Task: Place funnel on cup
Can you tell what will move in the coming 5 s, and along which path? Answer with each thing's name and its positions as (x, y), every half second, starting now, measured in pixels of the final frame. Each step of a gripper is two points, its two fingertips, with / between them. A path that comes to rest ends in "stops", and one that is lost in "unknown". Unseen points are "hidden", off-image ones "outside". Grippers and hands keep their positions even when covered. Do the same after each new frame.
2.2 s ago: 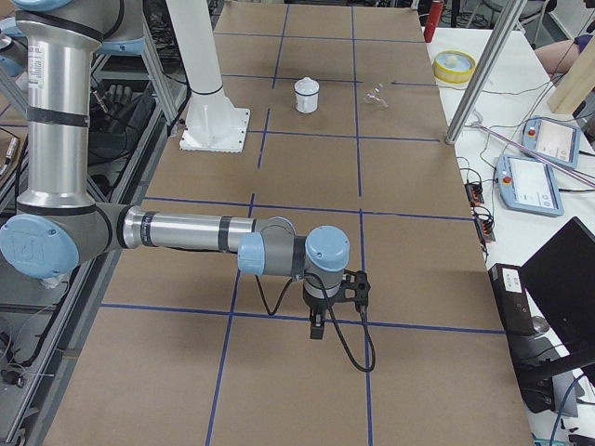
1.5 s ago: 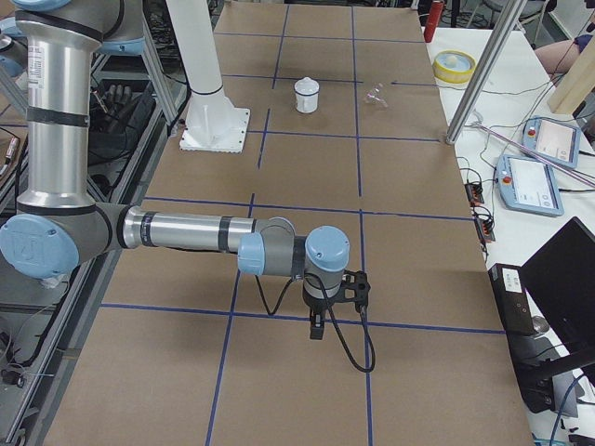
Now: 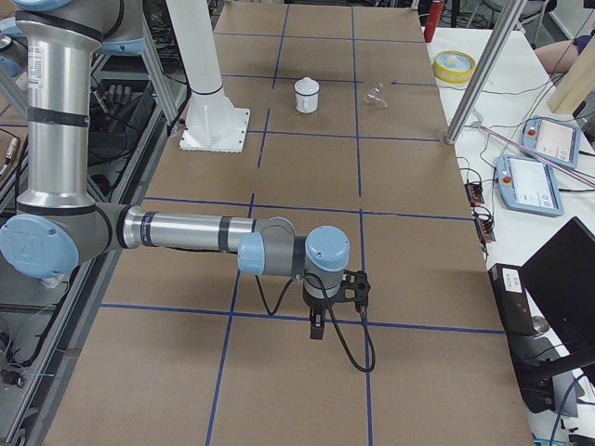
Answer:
white lid with knob: (307, 85) (307, 85) (307, 85) (307, 85) (307, 85) (307, 85) (307, 85) (310, 73) (311, 63) (301, 70) (291, 77)
robot's left gripper: outside outside/(335, 1) (336, 29)/(343, 35) (320, 57)/(329, 66) (308, 70)/(317, 80) (303, 77)/(311, 86) (303, 80)/(310, 88) (305, 81)/(308, 85) (308, 56)/(312, 59) (295, 55)/(299, 58) (286, 71)/(289, 74)

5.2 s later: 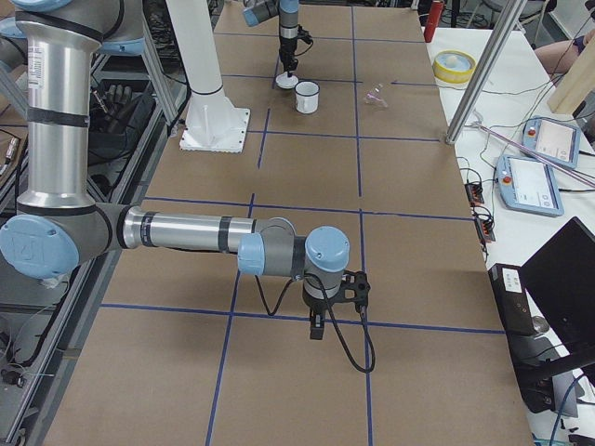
robot's left gripper: (284, 77)/(288, 80) (283, 80)/(286, 83) (283, 76)/(289, 82) (304, 55)/(314, 60) (334, 63)/(347, 64) (359, 75)/(374, 67) (366, 80)/(380, 71) (371, 84)/(385, 75) (373, 88)/(385, 79) (376, 90)/(387, 83) (381, 90)/(384, 87)

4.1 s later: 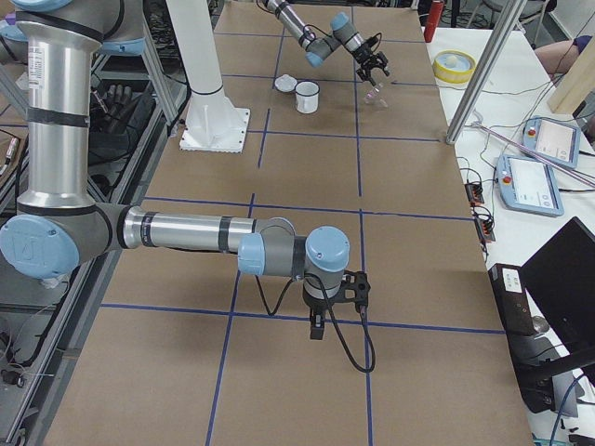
clear funnel: (375, 96) (378, 92) (380, 89) (382, 85) (365, 74) (348, 71) (331, 72) (314, 72) (307, 75) (306, 81) (306, 83)
robot's left gripper: (373, 88)/(386, 79) (377, 90)/(386, 84) (381, 90)/(383, 88) (387, 80)/(388, 79) (377, 73)/(377, 73) (354, 64)/(355, 64) (332, 70)/(332, 70) (320, 78)/(321, 79) (315, 83)/(316, 83) (315, 89)/(315, 89) (313, 92)/(313, 93)

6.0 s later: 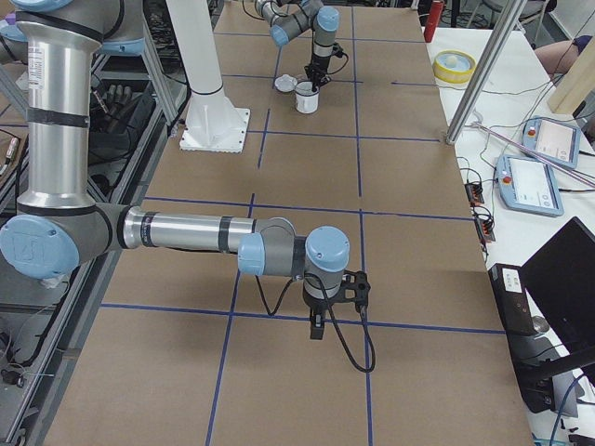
robot's left gripper: (312, 94)/(312, 94) (312, 94)/(313, 95) (308, 89)/(318, 97) (322, 69)/(333, 80) (348, 28)/(353, 38) outside outside outside outside outside outside

